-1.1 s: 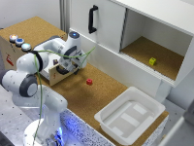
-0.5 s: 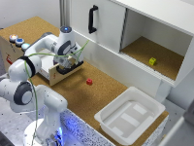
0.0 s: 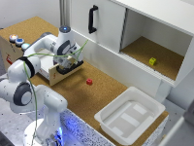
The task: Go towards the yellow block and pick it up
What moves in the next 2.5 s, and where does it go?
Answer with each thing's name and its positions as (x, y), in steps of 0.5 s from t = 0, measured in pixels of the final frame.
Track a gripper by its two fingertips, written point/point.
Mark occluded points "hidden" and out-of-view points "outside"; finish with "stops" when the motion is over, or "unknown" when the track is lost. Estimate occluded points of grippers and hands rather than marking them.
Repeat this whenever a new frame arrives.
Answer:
gripper: (77, 60)/(68, 55) (78, 60)/(70, 55) (87, 62)/(80, 57) (98, 63)/(92, 58) (115, 66)/(109, 60) (135, 66)/(129, 59)

